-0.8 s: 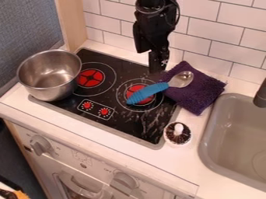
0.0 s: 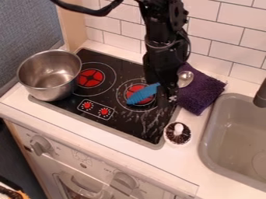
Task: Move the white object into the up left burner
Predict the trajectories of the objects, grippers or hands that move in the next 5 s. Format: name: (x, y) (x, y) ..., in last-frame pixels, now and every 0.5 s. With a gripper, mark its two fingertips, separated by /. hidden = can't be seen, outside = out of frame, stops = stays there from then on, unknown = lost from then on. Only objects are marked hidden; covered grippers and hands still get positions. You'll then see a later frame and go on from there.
white and brown toy mushroom: (178, 134) (178, 134) (178, 134) (179, 130) (178, 122) (162, 75) (139, 58) (125, 59) (123, 62) stops
black robot gripper: (152, 84)/(166, 107) (161, 100)/(175, 122) (170, 116)/(183, 138) (177, 126)/(182, 133) (176, 118)/(181, 126) (159, 72)/(163, 78) (137, 56)/(141, 61) (123, 56)/(127, 61) (121, 59)/(125, 64) (114, 50)/(128, 64) (114, 34)/(130, 51)

